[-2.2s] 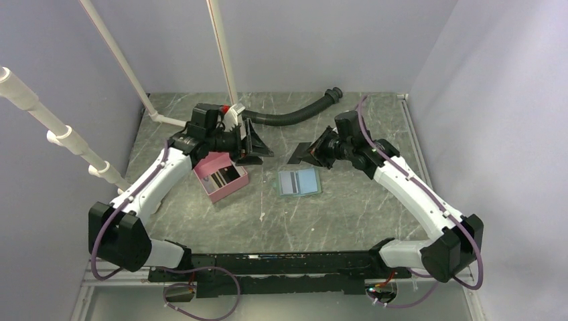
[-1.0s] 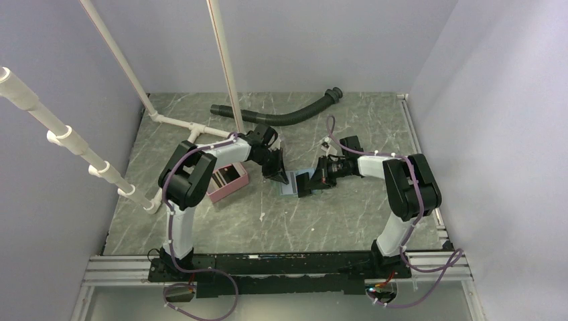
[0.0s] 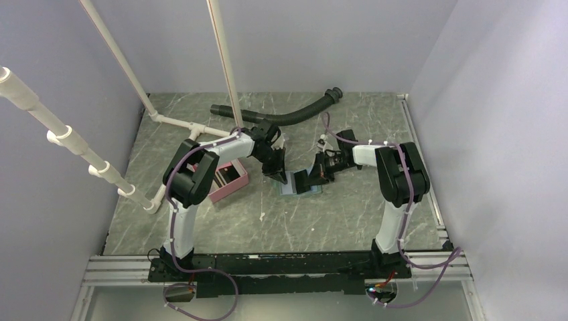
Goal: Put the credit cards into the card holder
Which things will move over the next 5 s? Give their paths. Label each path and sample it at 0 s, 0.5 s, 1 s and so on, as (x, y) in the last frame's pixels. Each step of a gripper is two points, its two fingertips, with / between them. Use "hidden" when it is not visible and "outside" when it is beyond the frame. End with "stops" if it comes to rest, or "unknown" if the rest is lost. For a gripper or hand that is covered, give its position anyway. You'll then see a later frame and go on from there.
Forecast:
plain black card: (302, 182) (298, 178) (296, 180) (293, 181) stops
robot's left gripper: (285, 182)/(285, 182) (285, 182)/(285, 182) (277, 181)/(281, 181) (275, 185)/(275, 185) (274, 185)/(276, 185) (277, 184)/(278, 184) (260, 171)/(274, 170) (217, 168)/(228, 163) (223, 173)/(233, 168) (231, 169)/(235, 165) (234, 168)/(236, 165)
robot's right gripper: (304, 185)/(304, 185) (300, 181)/(300, 182) (298, 180)/(306, 181) (291, 184)/(294, 184) (291, 181)/(297, 181) (290, 182)/(295, 183) (298, 177)/(305, 177) (299, 179)/(306, 179) stops

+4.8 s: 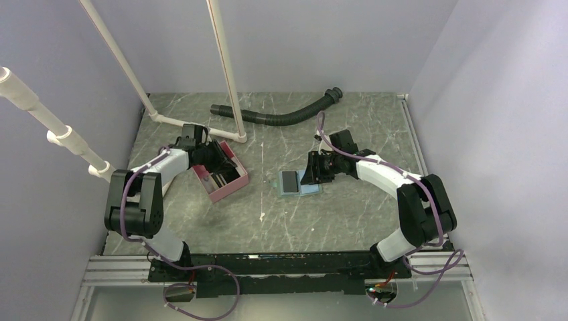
black card with gold chip: (230, 174) (230, 174) (230, 174) (230, 171) (228, 165) (227, 163) (245, 151) (251, 149) (251, 143) (250, 136) (249, 135)
robot's left gripper: (232, 168)/(236, 165) (234, 167)/(236, 165) (234, 165)/(234, 165) (230, 165)/(230, 165) (224, 162)/(224, 162) (221, 161)/(221, 161) (238, 148)/(238, 148) (242, 147)/(242, 147) (244, 148)/(244, 148) (241, 144)/(241, 138) (242, 135)/(242, 130)
robot's right gripper: (302, 182)/(308, 182) (302, 182)/(308, 182) (302, 183)/(308, 183) (301, 183)/(308, 183) (301, 183)/(307, 183) (293, 182)/(300, 181) (276, 157)/(281, 160) (265, 150)/(268, 153) (256, 151)/(257, 152) (253, 138)/(253, 138) (255, 134)/(254, 134)

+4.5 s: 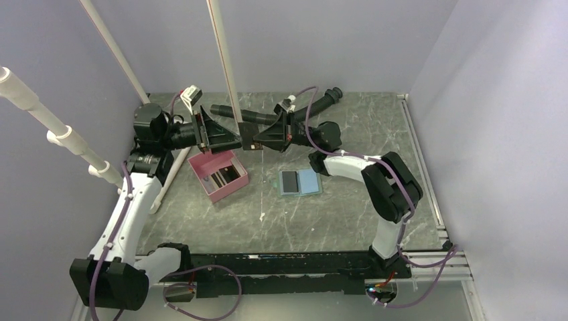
black card with gold chip: (250, 136) (249, 135) (248, 134) (248, 133) (255, 129) (260, 142) (270, 156) (280, 157) (285, 164) (288, 175) (289, 179)
robot's left gripper: (241, 144)/(241, 138) (242, 135)/(242, 130) (243, 143)/(246, 138) (236, 143)/(238, 138) (235, 148)/(237, 142) (244, 146)/(243, 143) (265, 148)/(267, 145) (272, 153)/(275, 144) (284, 160)/(284, 160) (287, 180)/(287, 180) (291, 181)/(291, 181)
robot's right gripper: (253, 138)/(253, 138) (255, 134)/(255, 134) (253, 135)/(253, 135) (252, 135)/(252, 135) (258, 129)/(258, 129) (264, 146)/(264, 147) (273, 157)/(273, 157) (285, 158)/(285, 158) (296, 159)/(297, 164) (309, 183)/(310, 183) (314, 188)/(314, 188)

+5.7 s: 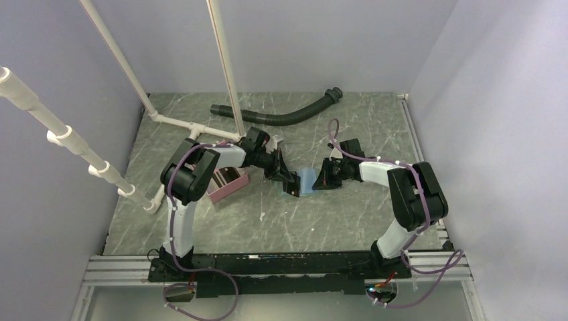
plain black card: (289, 182) (289, 182) (289, 182) (290, 181) (290, 180) (288, 179) (282, 179) (275, 180) (266, 180) stops
black card with gold chip: (292, 184) (294, 183) (297, 182) (298, 181) (299, 180) (298, 180) (291, 179) (281, 181) (275, 181) (274, 181) (281, 184)
light blue card holder: (299, 182) (299, 182) (299, 182) (299, 181) (300, 180) (297, 180) (291, 180) (283, 183) (275, 182) stops
robot's left gripper: (294, 181)/(294, 181) (296, 178)/(296, 178) (297, 177)/(297, 177) (299, 175)/(299, 175) (300, 177)/(302, 176) (295, 179)/(305, 175) (286, 178)/(303, 175) (276, 178)/(297, 177) (272, 178)/(291, 177) (267, 178)/(288, 179) (281, 184)/(301, 184)
robot's right gripper: (313, 188)/(314, 188) (314, 188)/(314, 188) (314, 187)/(316, 188) (315, 187)/(318, 187) (315, 186)/(318, 187) (316, 187)/(319, 187) (316, 187)/(319, 188) (314, 187)/(317, 188) (306, 188)/(309, 188) stops

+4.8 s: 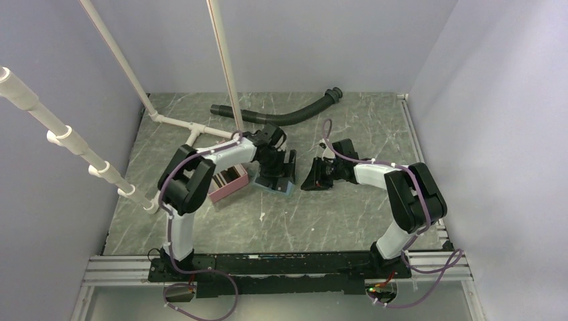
plain black card: (267, 180) (268, 182) (268, 182) (273, 183) (278, 185) stops
black card with gold chip: (281, 183) (281, 186) (281, 186) (289, 187) (296, 188) stops
light blue card holder: (275, 183) (275, 185) (275, 185) (281, 187) (288, 188) stops
robot's left gripper: (275, 183)/(295, 183) (274, 185)/(295, 186) (274, 185)/(294, 186) (288, 190)/(304, 187) (289, 182)/(302, 180) (288, 189)/(290, 188) (289, 189)/(289, 189) stops

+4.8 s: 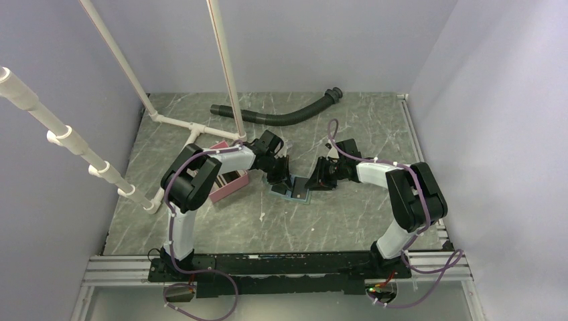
robot's left gripper: (292, 189)/(292, 189) (293, 189)/(293, 189) (294, 190)/(294, 190) (287, 191)/(291, 190) (247, 171)/(258, 168) (218, 169)/(231, 162) (231, 168)/(235, 165) (235, 169)/(239, 165) (238, 166)/(239, 163) (237, 164)/(238, 162) (234, 166)/(235, 165)
robot's right gripper: (305, 186)/(309, 188) (302, 185)/(305, 186) (296, 180)/(299, 182) (294, 181)/(298, 183) (283, 176)/(289, 179) (294, 179)/(302, 181) stops

